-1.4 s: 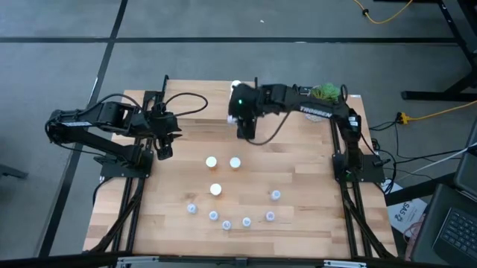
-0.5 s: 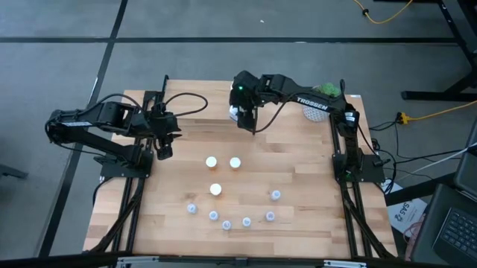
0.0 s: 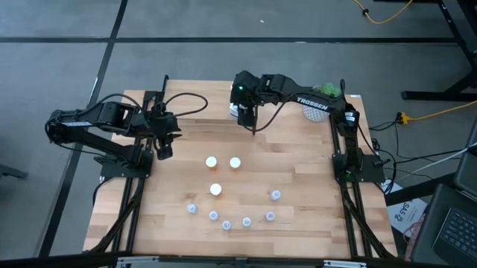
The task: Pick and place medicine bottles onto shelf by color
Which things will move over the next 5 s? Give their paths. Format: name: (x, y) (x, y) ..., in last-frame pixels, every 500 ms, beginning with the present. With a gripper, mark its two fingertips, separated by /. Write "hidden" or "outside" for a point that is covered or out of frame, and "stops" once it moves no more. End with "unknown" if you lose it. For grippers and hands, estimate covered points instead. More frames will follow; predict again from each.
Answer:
robot's left gripper: (181, 131)/(182, 135) (181, 131)/(182, 135) (181, 131)/(182, 135) (181, 131)/(182, 135) (181, 131)/(182, 135) (181, 131)/(182, 135) (181, 131)/(182, 135) (181, 131)/(182, 135) (181, 131)/(182, 135) (183, 131)/(184, 135) (208, 145)/(207, 150)
robot's right gripper: (239, 110)/(241, 98) (239, 112)/(242, 99) (238, 131)/(239, 119) (240, 122)/(242, 110) (246, 119)/(249, 106) (241, 118)/(243, 106) (240, 121)/(242, 108) (257, 148)/(258, 136) (289, 170)/(290, 156) (280, 183)/(281, 172) (280, 188)/(281, 176)

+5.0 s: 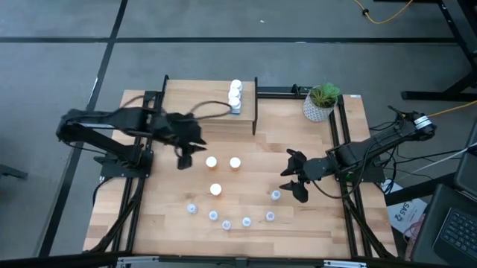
robot's left gripper: (208, 145)/(207, 150) (222, 154)/(221, 165) (234, 154)/(234, 165) (235, 153)/(235, 164) (237, 154)/(238, 165) (238, 154)/(239, 166) (237, 153)/(238, 168) (237, 154)/(238, 169) stops

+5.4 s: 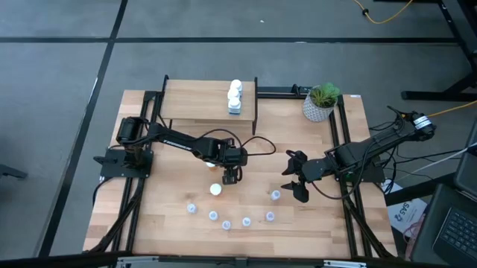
robot's left gripper: (237, 158)/(237, 169) (235, 159)/(236, 168) (227, 145)/(228, 155) (218, 114)/(220, 123) (212, 85)/(216, 93) (208, 82)/(212, 89) (207, 83)/(212, 90) (209, 82)/(213, 90) (206, 80)/(212, 89) (207, 77)/(214, 88) (199, 76)/(205, 89)

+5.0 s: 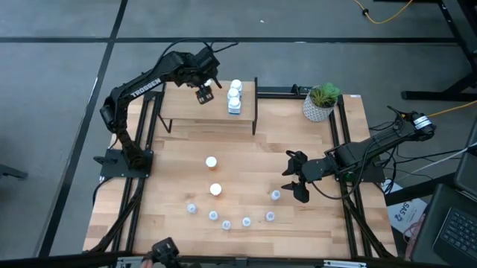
robot's left gripper: (199, 76)/(205, 89) (182, 81)/(188, 94) (175, 74)/(182, 83) (188, 77)/(194, 84) (199, 80)/(205, 88) (193, 82)/(198, 91) (198, 74)/(204, 82) (196, 83)/(202, 91) (202, 92)/(206, 101) (219, 90)/(223, 100) (223, 88)/(227, 97)

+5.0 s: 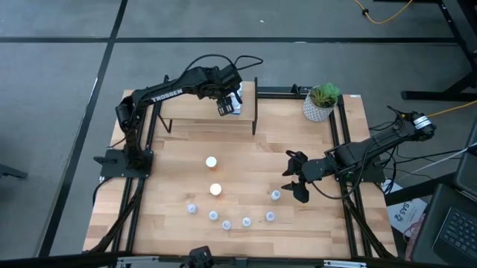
robot's left gripper: (223, 88)/(227, 97) (225, 87)/(229, 96) (209, 88)/(213, 98) (204, 124)/(206, 134) (198, 142)/(196, 154) (208, 158)/(206, 169) (215, 162)/(211, 173) (216, 158)/(213, 168) (220, 159)/(216, 168) stops

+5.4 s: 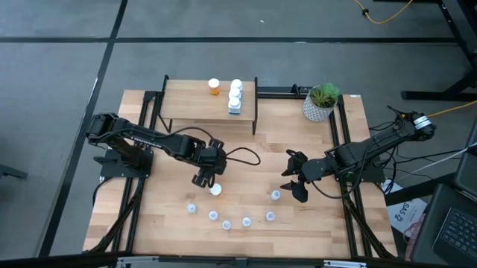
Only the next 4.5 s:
robot's left gripper: (220, 161)/(216, 171) (217, 152)/(214, 163) (217, 150)/(213, 163) (219, 150)/(216, 163) (218, 151)/(216, 165) (215, 158)/(214, 171) stops

